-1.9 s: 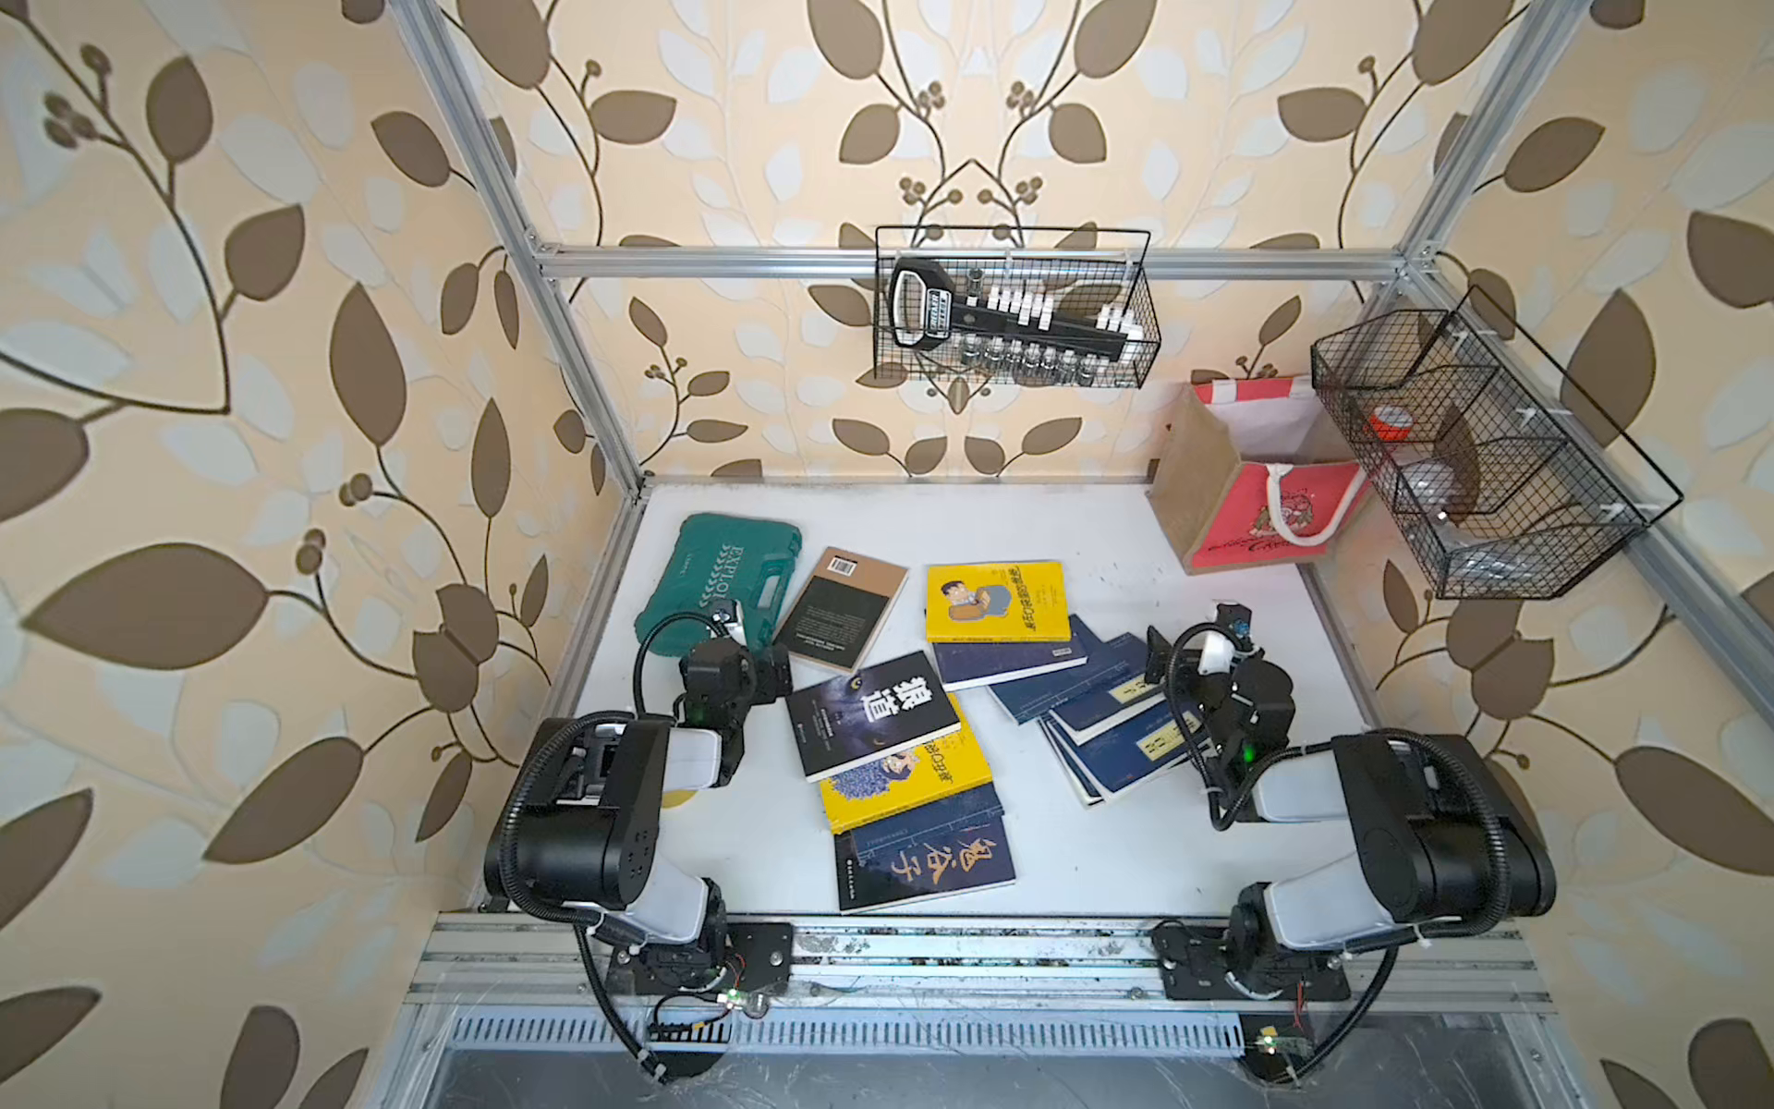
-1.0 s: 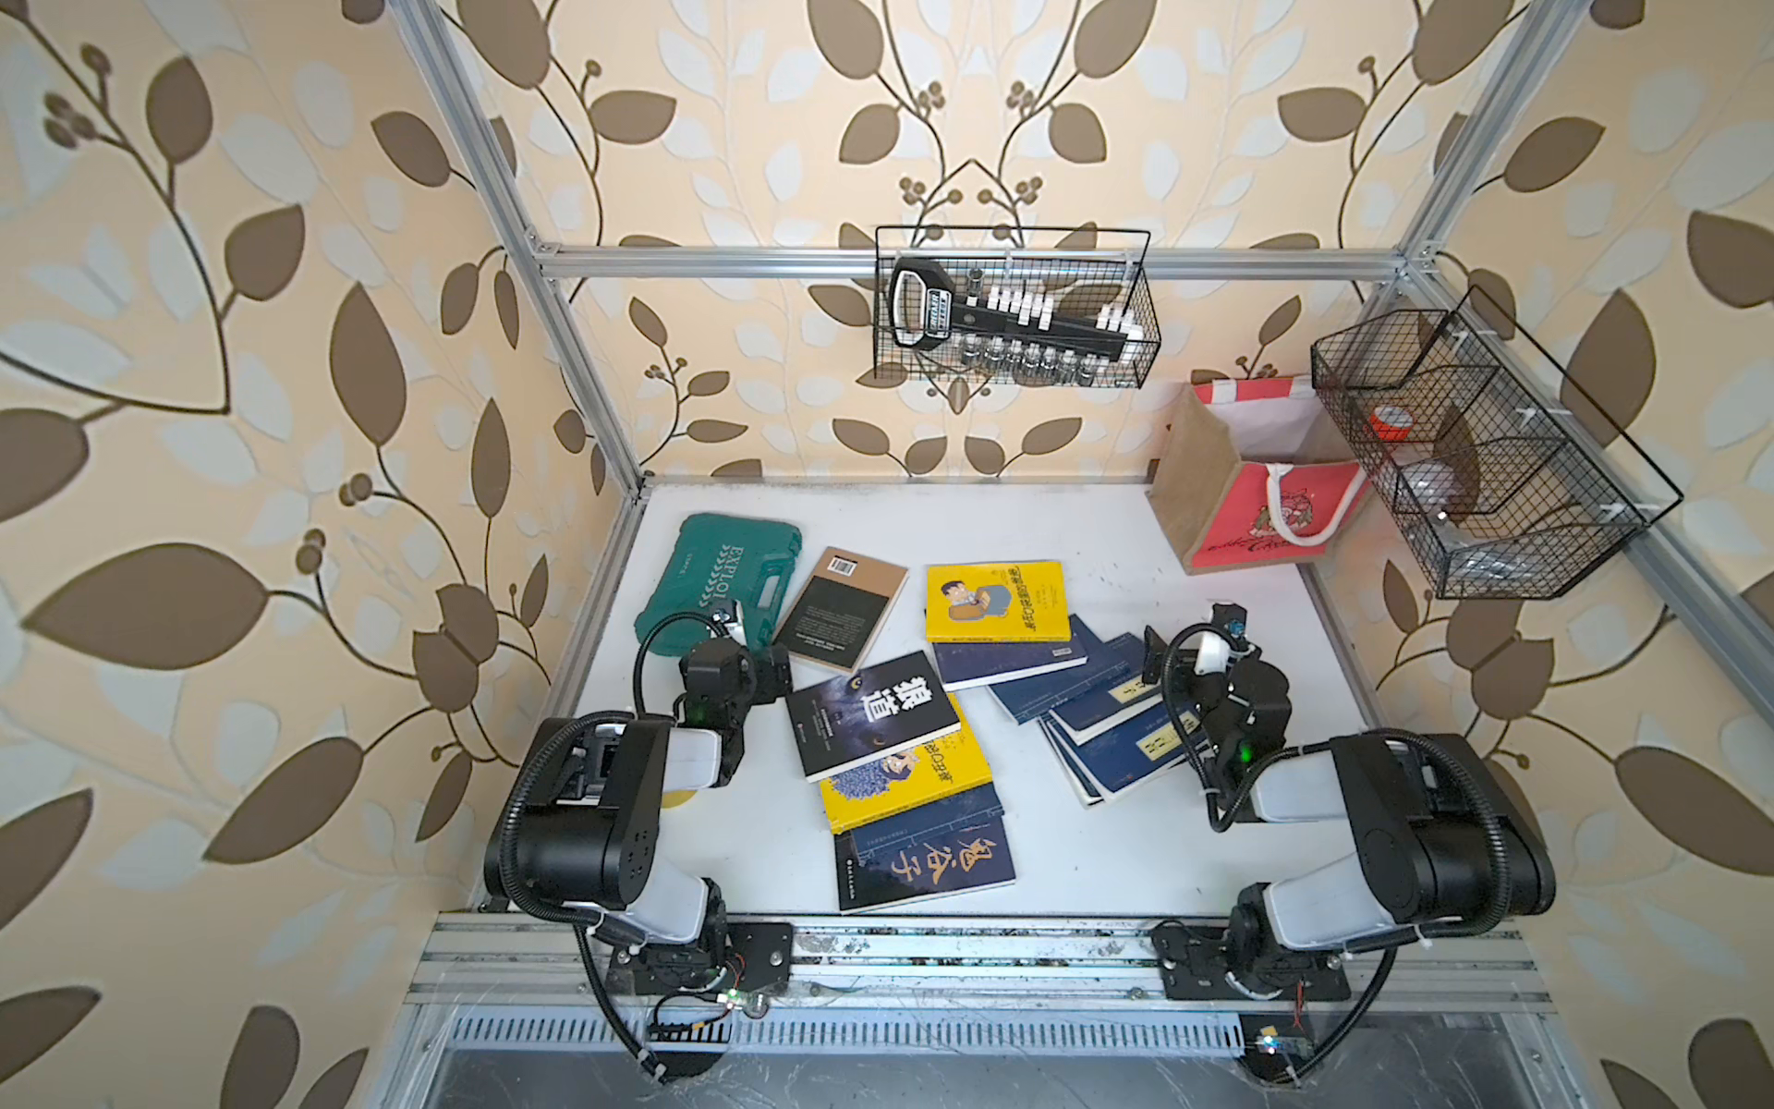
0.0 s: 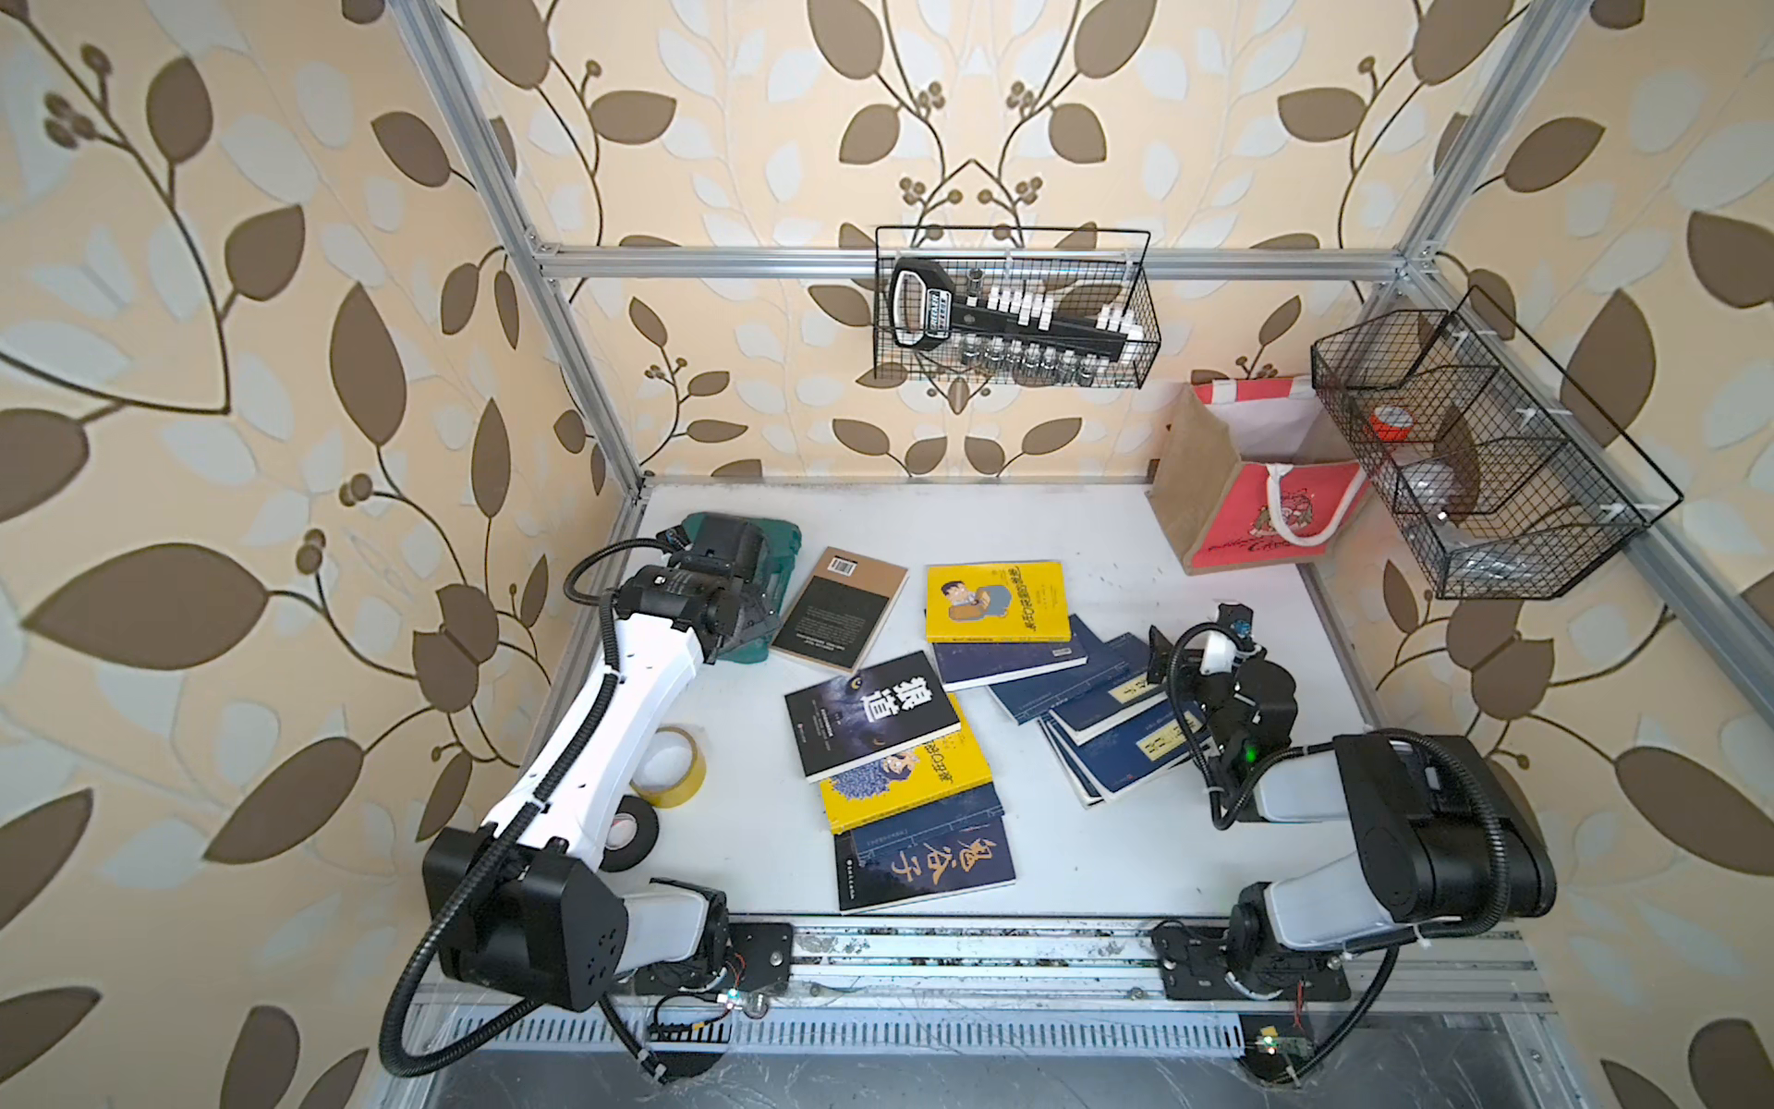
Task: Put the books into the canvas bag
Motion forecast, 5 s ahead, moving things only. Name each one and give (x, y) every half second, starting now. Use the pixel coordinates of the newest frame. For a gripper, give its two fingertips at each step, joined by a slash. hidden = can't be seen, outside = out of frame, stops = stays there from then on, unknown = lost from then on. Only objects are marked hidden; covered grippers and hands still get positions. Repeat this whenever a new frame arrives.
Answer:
red and tan canvas bag: (1253, 477) (1253, 477) (1253, 477) (1253, 477) (1255, 477) (1253, 477) (1231, 484) (1170, 505) stops
robot's left gripper: (674, 650)/(749, 617) (785, 667)/(851, 643) (808, 655)/(868, 629) (822, 655)/(879, 627) (825, 650)/(881, 622) (824, 646)/(879, 618) (823, 646)/(879, 618) (823, 648)/(879, 620) (822, 648)/(878, 620) (793, 730)/(852, 690) (772, 783)/(828, 733)
robot's right gripper: (1153, 630)/(1219, 631) (1139, 618)/(1204, 616) (1060, 536)/(1122, 533) (1090, 502)/(1159, 499) (1176, 423)/(1252, 416) (1205, 462)/(1262, 455) (1185, 468)/(1187, 468) (1107, 504)/(1108, 503) (1042, 531)/(1115, 521) (943, 683)/(995, 656) (919, 734)/(962, 711)

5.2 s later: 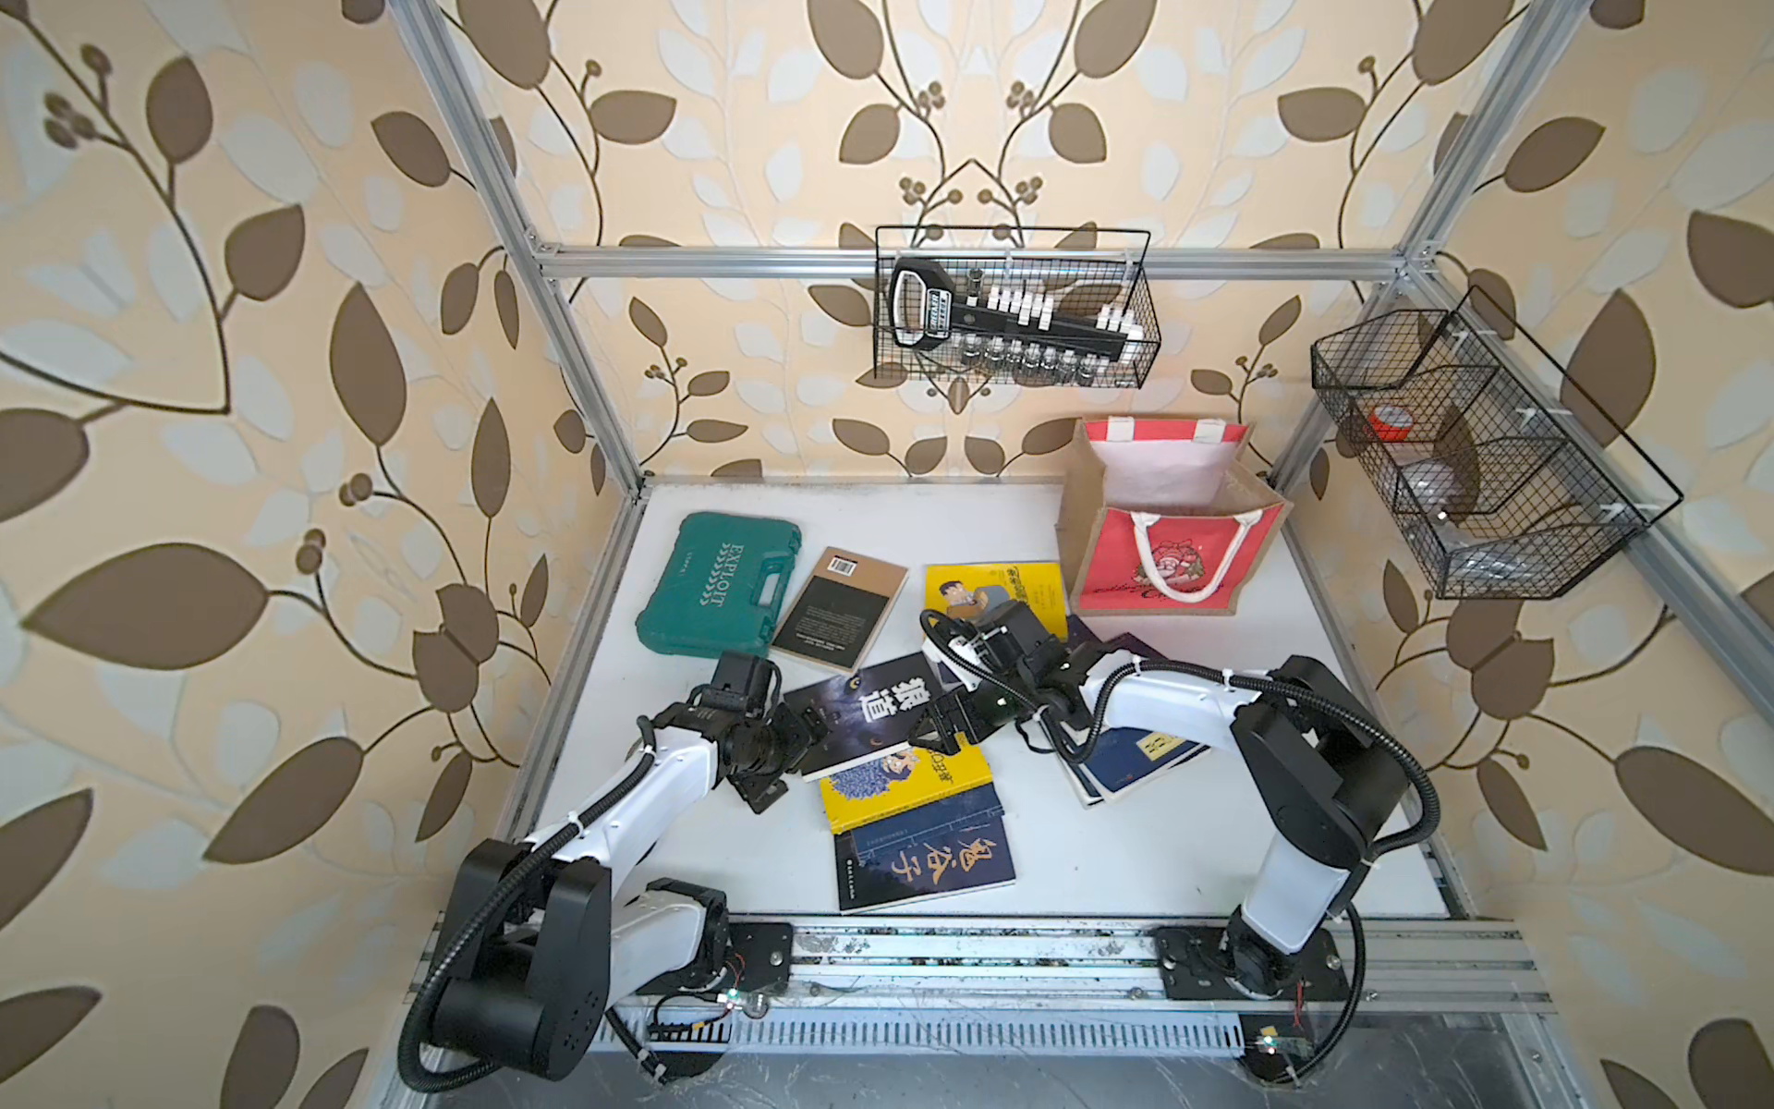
dark book with white characters: (873, 713) (865, 704) (863, 697) (858, 695) (850, 693) (844, 688) (896, 653) (942, 656) (945, 680) (940, 690) (937, 699)
robot's left gripper: (786, 784)/(832, 734) (800, 732)/(814, 717) (795, 712)/(800, 707) (794, 668)/(801, 665) (788, 667)/(795, 663) (782, 662)/(789, 658) (754, 649)/(821, 617) (843, 626)/(883, 621) (894, 634)/(895, 636) stops
robot's right gripper: (911, 739)/(951, 715) (906, 742)/(944, 717) (914, 742)/(952, 702) (859, 754)/(897, 680) (821, 741)/(868, 674) (819, 702)/(843, 677) (908, 651)/(912, 647) (964, 665)/(963, 662) (966, 679)/(964, 676) (979, 688)/(954, 651) (950, 668)/(948, 660)

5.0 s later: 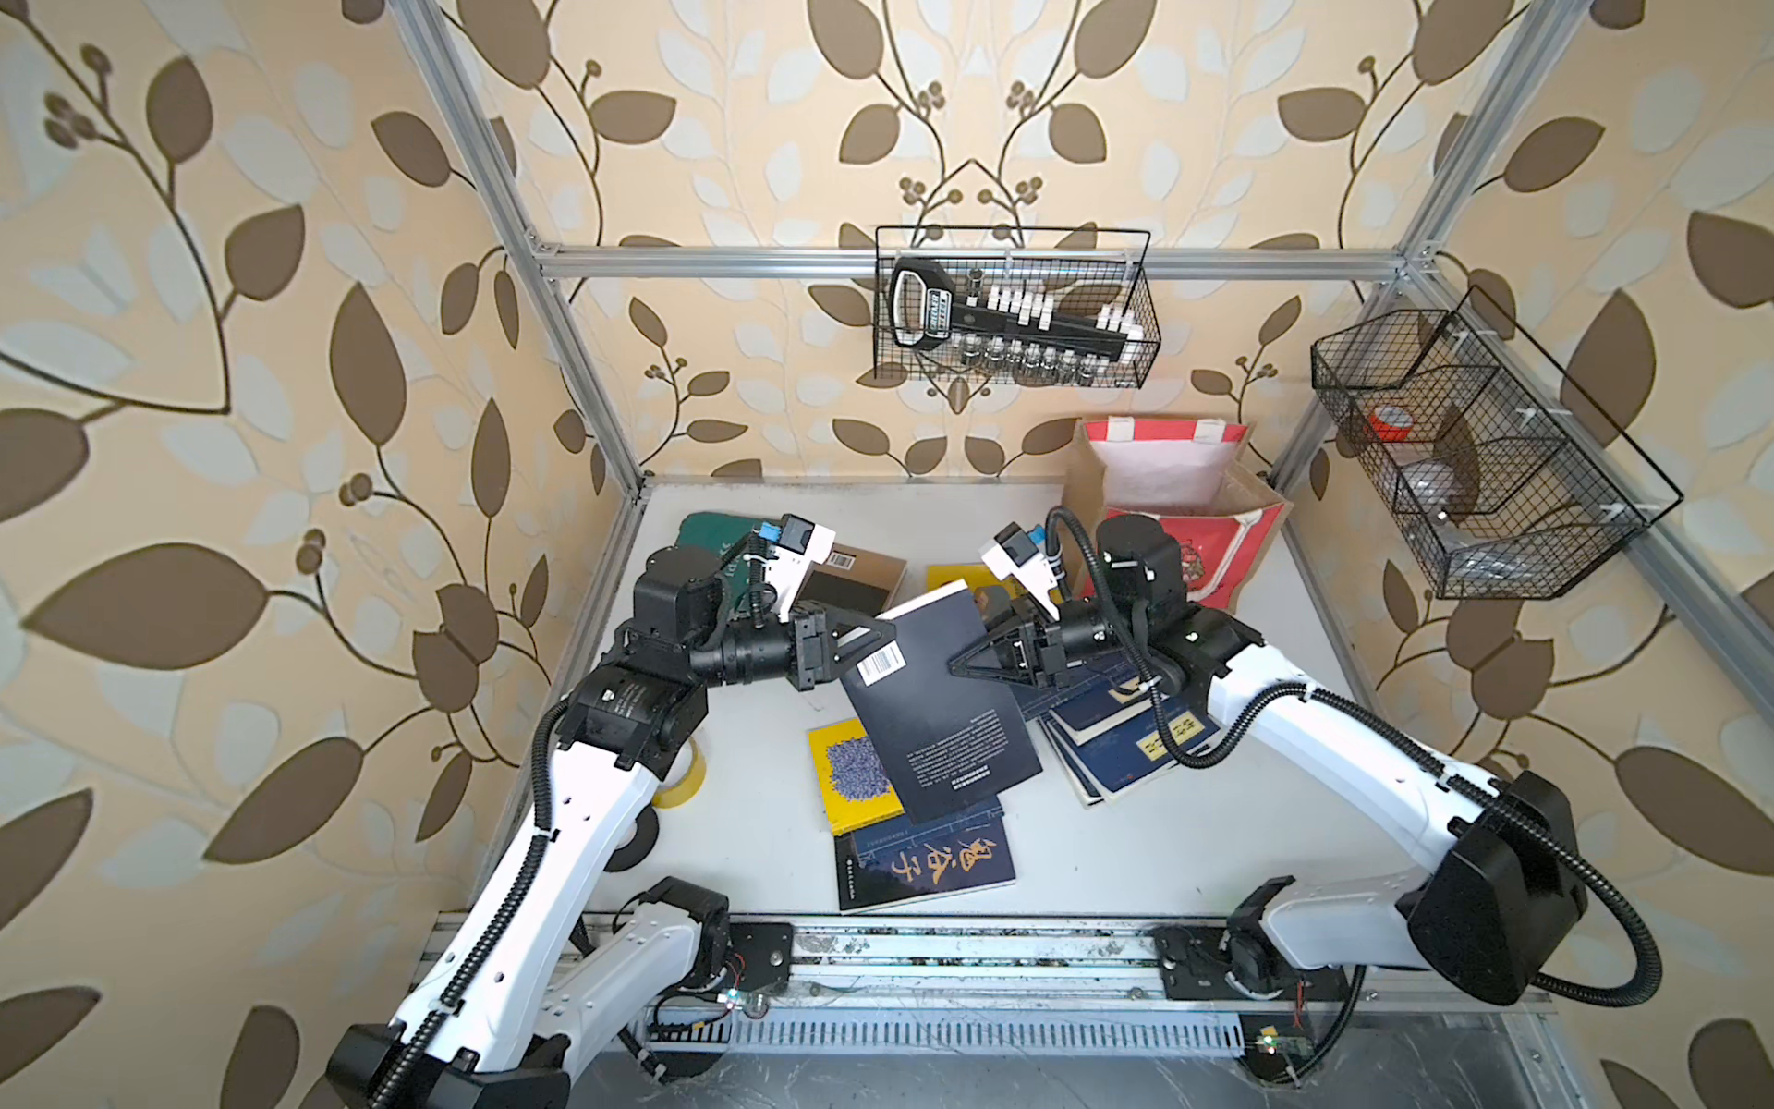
dark book with white characters: (937, 699) (937, 715) (982, 652) (1126, 517) (1221, 442) (1256, 410) (1214, 460) (1211, 496) stops
robot's left gripper: (887, 626)/(891, 629) (903, 640)/(907, 643) (899, 629)/(914, 647) (863, 617)/(910, 638) stops
robot's right gripper: (950, 668)/(948, 660) (961, 659)/(954, 644) (963, 637)/(963, 634) (1148, 467)/(1154, 466) (1240, 391)/(1248, 391) (1264, 392)/(1272, 392) (1225, 439)/(1231, 439) (1214, 475)/(1220, 476) (1222, 476)/(1228, 477) (1225, 476)/(1239, 479) (1226, 471)/(1255, 478)

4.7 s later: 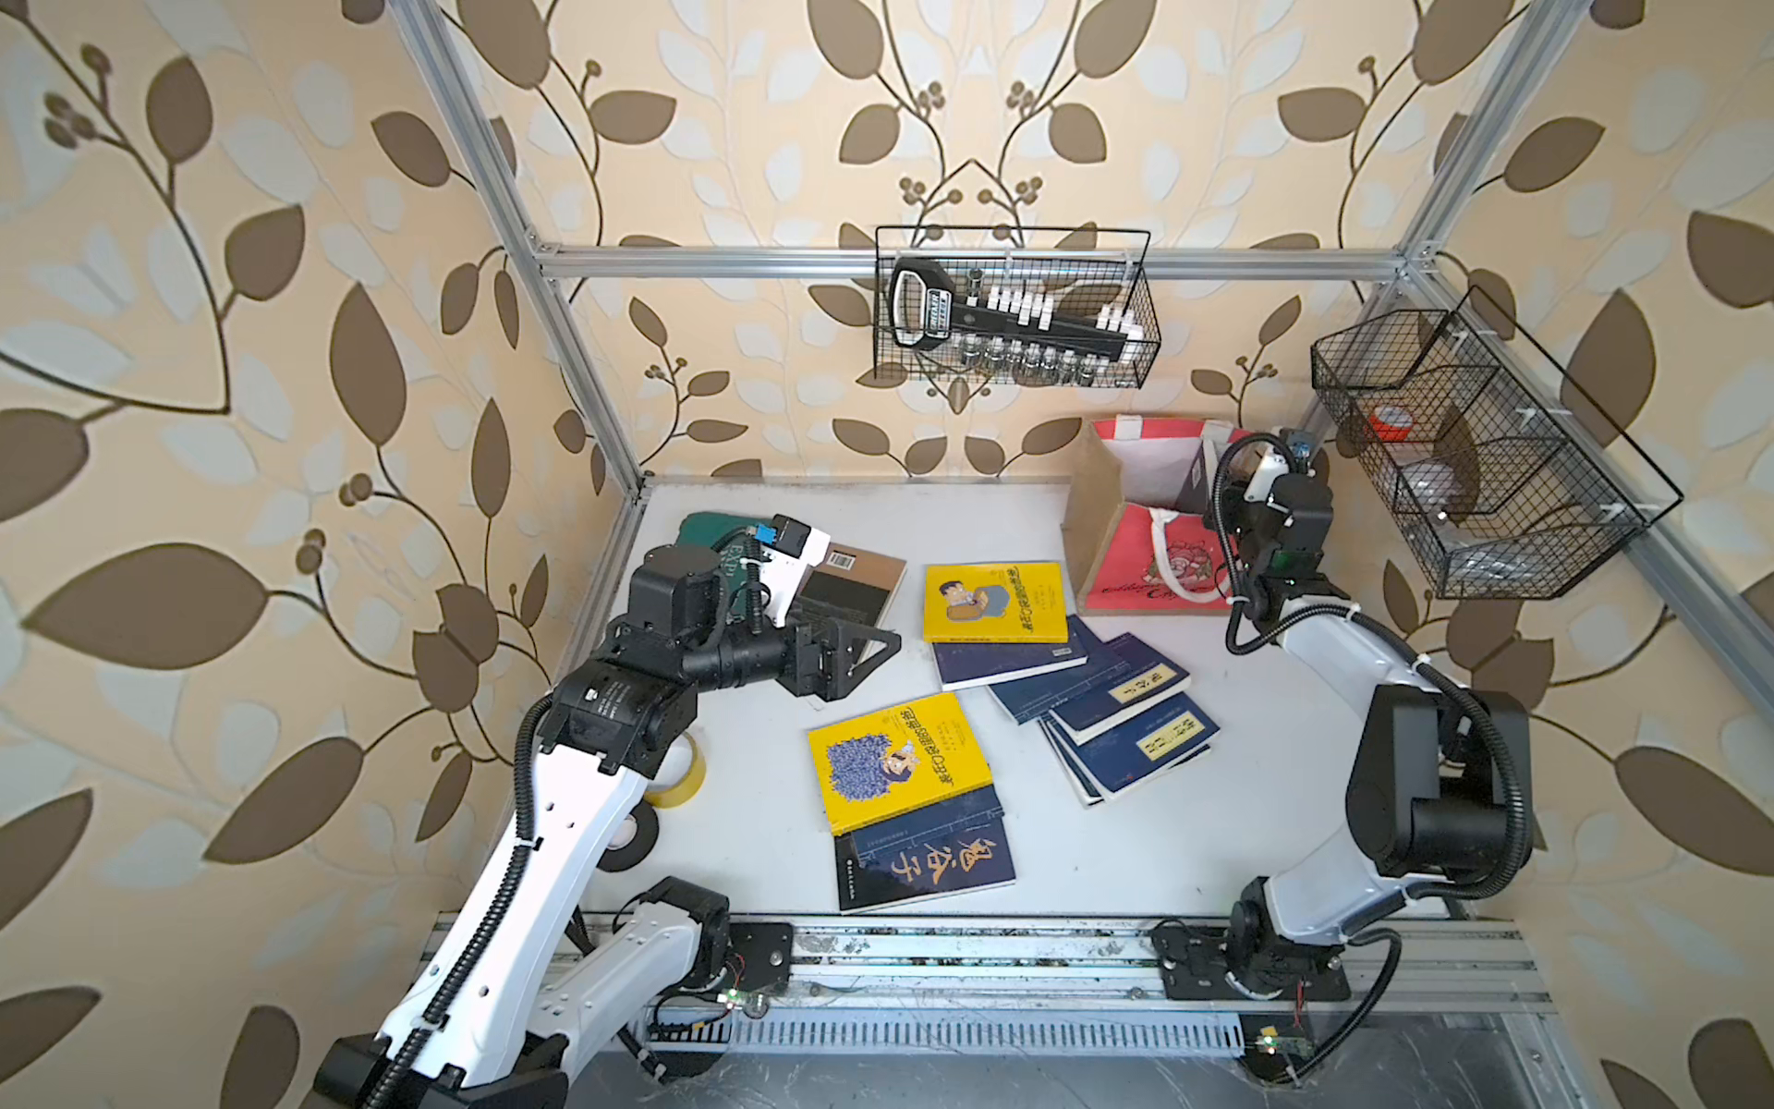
yellow book with purple figure: (898, 762) (898, 762) (898, 762) (898, 762) (898, 762) (898, 762) (898, 762) (908, 754) (910, 737) (912, 724) (917, 723)
robot's left gripper: (849, 617)/(898, 641) (849, 616)/(897, 640) (848, 615)/(897, 640) (833, 651)/(888, 643) (799, 748)/(857, 710) (803, 803)/(855, 755) (827, 785)/(862, 747) (832, 763)/(840, 754) (838, 733)/(844, 727) (847, 706)/(854, 701) (852, 704)/(858, 698)
robot's right gripper: (1228, 470)/(1252, 476) (1226, 462)/(1259, 470) (1215, 430)/(1266, 440) (1066, 513)/(1127, 507) (946, 697)/(992, 673) (939, 749)/(983, 730) (909, 779)/(946, 753) (901, 777)/(937, 750) (906, 781)/(940, 747) (884, 795)/(930, 729) (853, 746)/(889, 708)

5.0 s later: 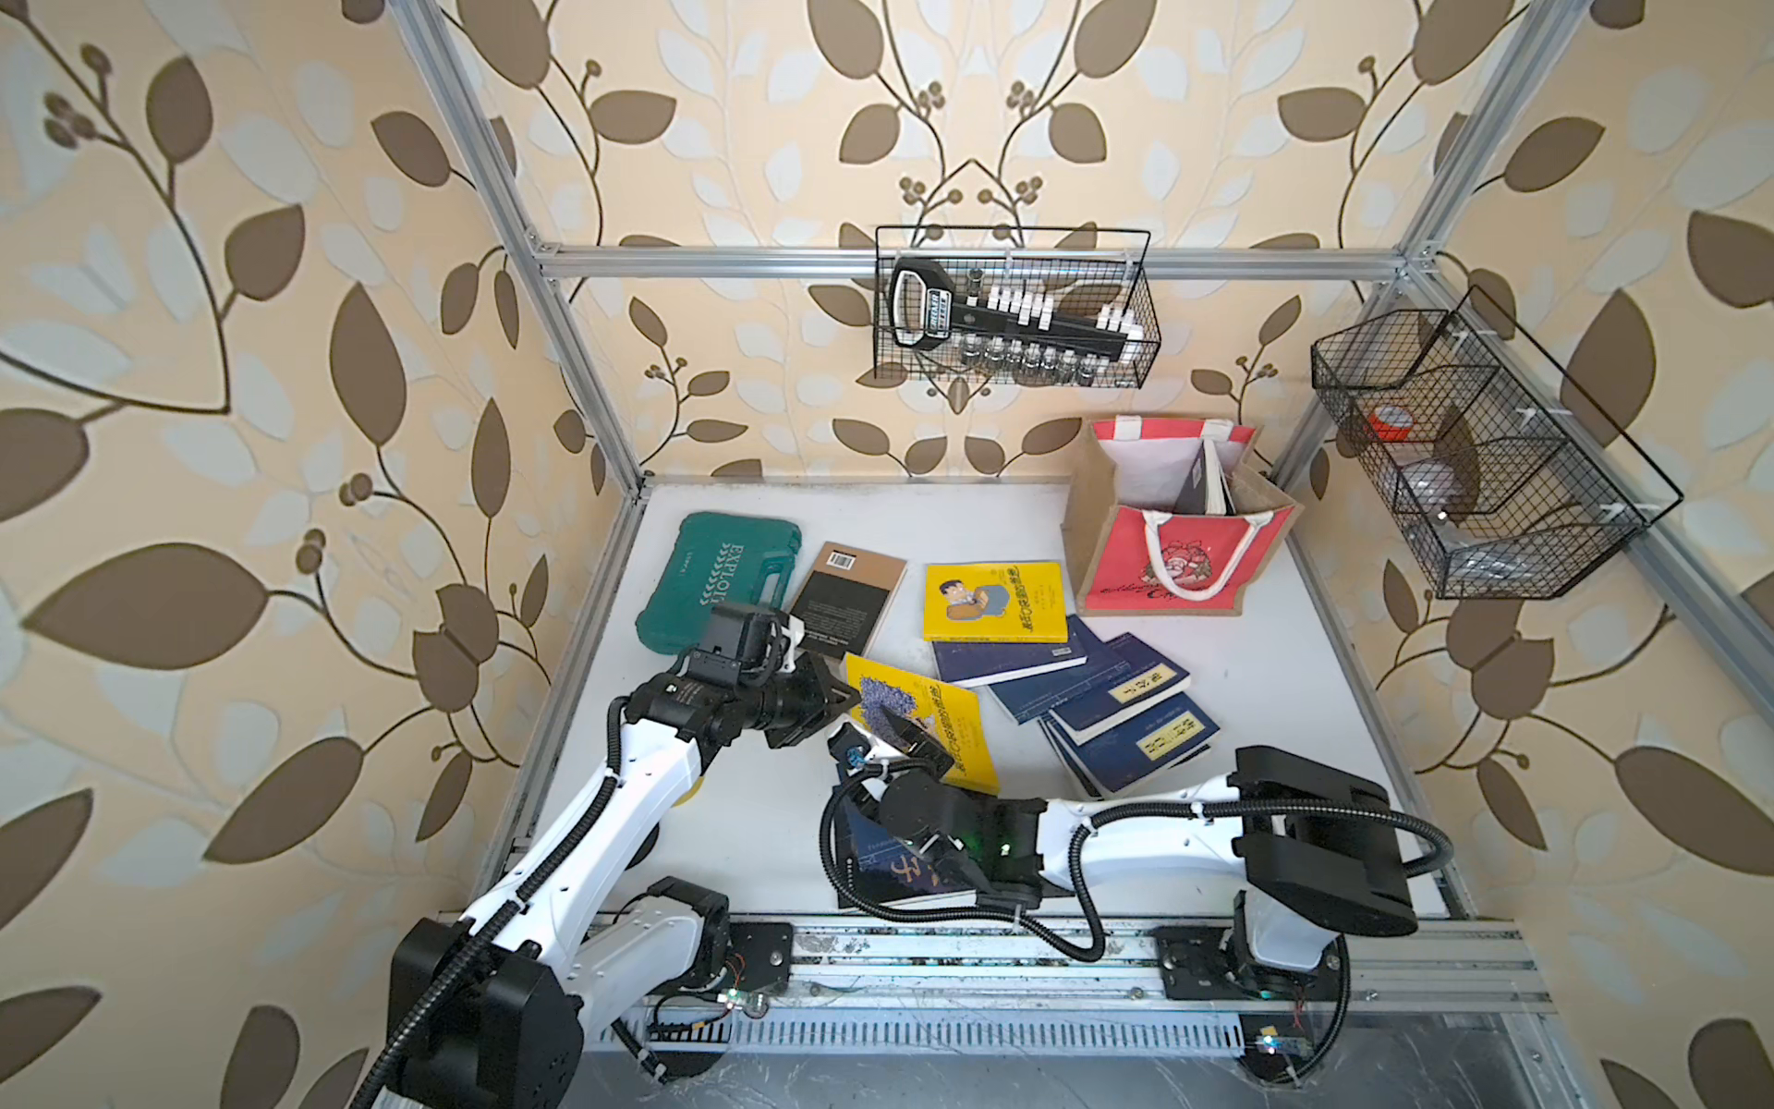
yellow book with purple figure: (918, 724) (936, 694) (991, 644) (1096, 531) (1195, 447) (1221, 417) (1233, 401) (1224, 434) (1214, 466) (1209, 487) (1206, 502)
robot's left gripper: (852, 703)/(858, 698) (848, 699)/(867, 684) (831, 681)/(883, 650) (855, 665)/(901, 646) (865, 663)/(909, 646) stops
robot's right gripper: (850, 744)/(883, 709) (868, 713)/(873, 707) (1017, 574)/(1022, 570) (1142, 468)/(1148, 466) (1278, 393)/(1287, 392) (1308, 352)/(1316, 352) (1287, 362)/(1294, 363) (1236, 415)/(1243, 416) (1233, 432)/(1240, 432) (1223, 440)/(1247, 444) (1216, 439)/(1250, 445)

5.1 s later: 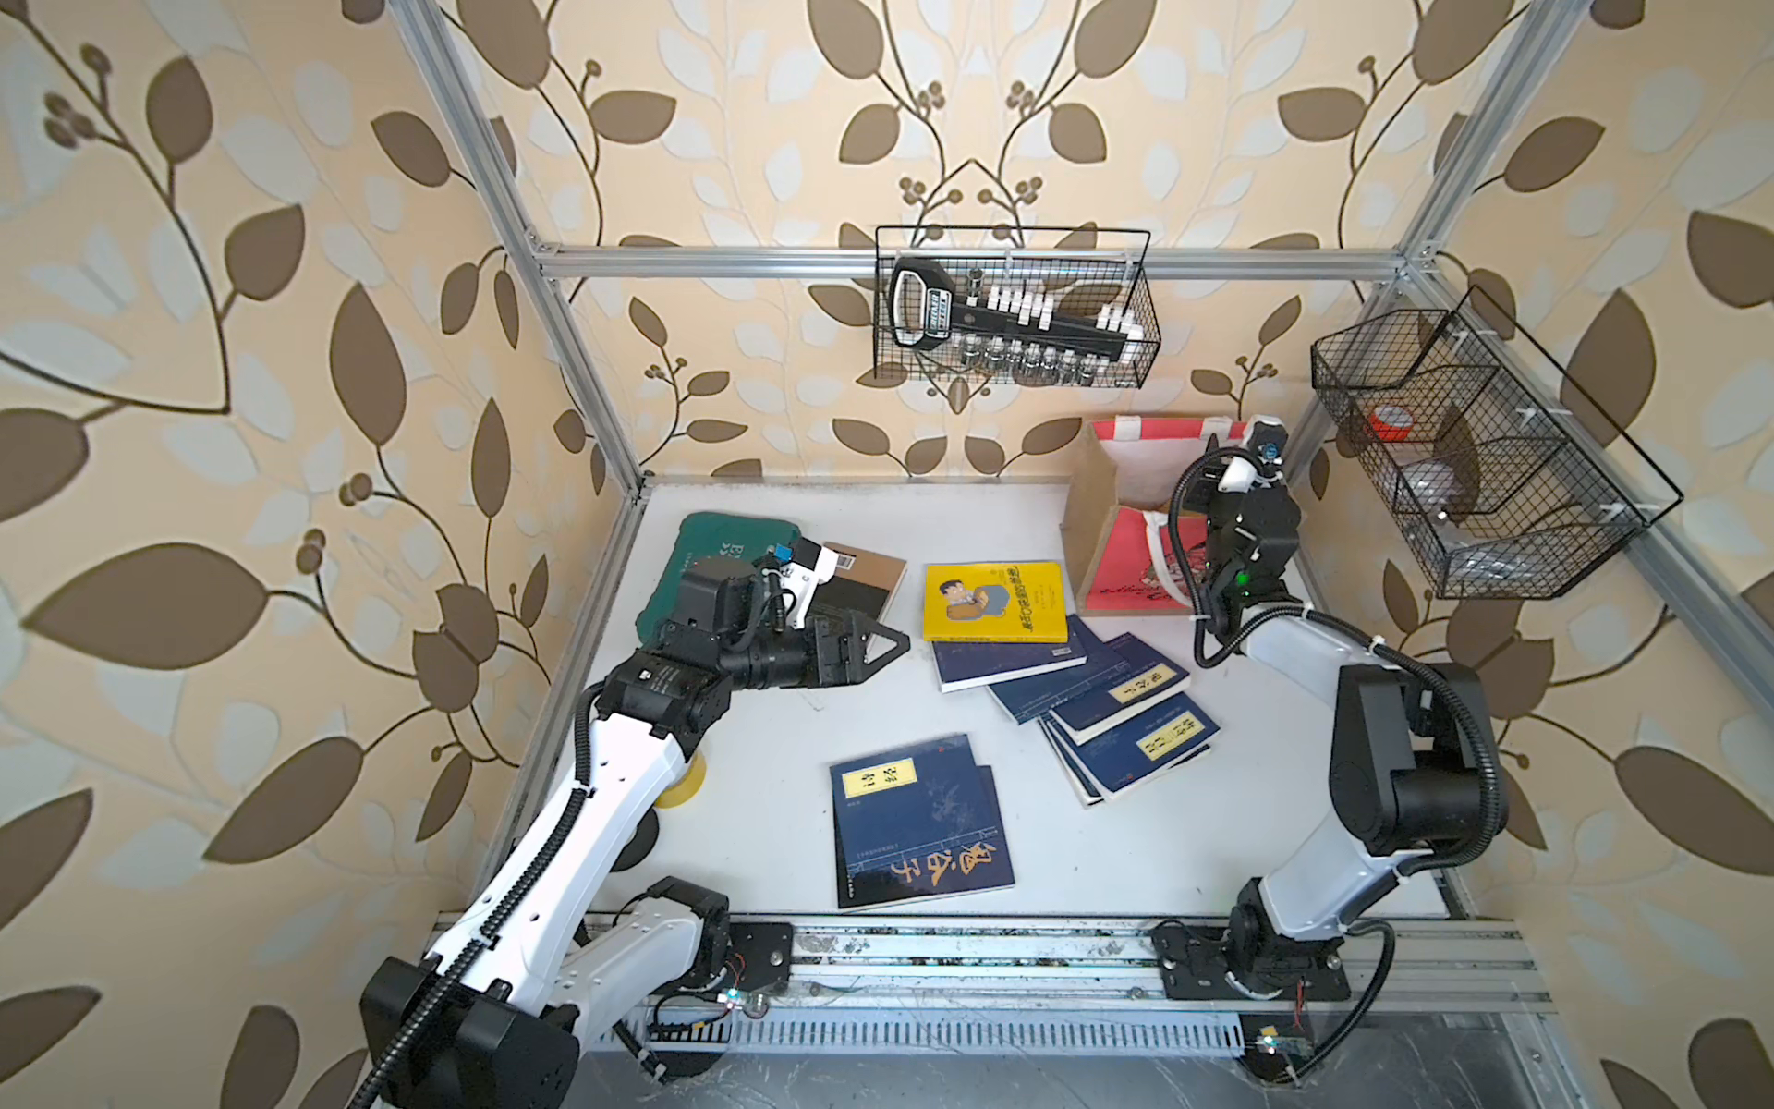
robot's left gripper: (863, 649)/(907, 643) (863, 648)/(907, 642) (859, 650)/(905, 642) (834, 697)/(887, 671) (841, 714)/(891, 681) (878, 647)/(922, 614) (910, 636)/(948, 601) (922, 634)/(952, 604) (924, 633)/(946, 610) (914, 619)/(932, 601) (922, 603)/(929, 596)
robot's right gripper: (1214, 437)/(1251, 443) (1211, 408)/(1282, 418) (1225, 400)/(1292, 415) (1017, 598)/(1070, 587) (975, 687)/(1028, 677) (996, 640)/(1053, 638) (1010, 616)/(1068, 615) (993, 619)/(1048, 617) (981, 630)/(1035, 625) stops

